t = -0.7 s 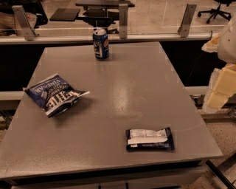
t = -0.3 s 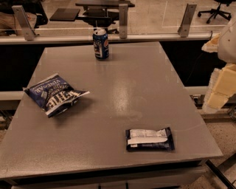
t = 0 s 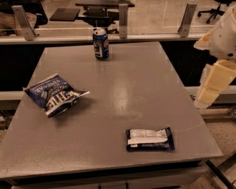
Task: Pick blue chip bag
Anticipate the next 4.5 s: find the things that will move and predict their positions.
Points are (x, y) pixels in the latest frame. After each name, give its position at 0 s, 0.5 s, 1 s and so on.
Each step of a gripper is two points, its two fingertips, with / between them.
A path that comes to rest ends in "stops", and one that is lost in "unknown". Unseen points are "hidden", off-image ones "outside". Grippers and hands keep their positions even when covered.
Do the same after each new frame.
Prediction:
robot gripper with yellow fingers: (201, 106)/(195, 45) (173, 100)/(171, 44) (145, 97)/(146, 42) (118, 97)/(121, 43) (92, 101)/(97, 47) (77, 107)/(81, 57) (66, 114)/(70, 68) (62, 116)/(64, 81) (61, 112)/(62, 93) (63, 103)/(64, 97)

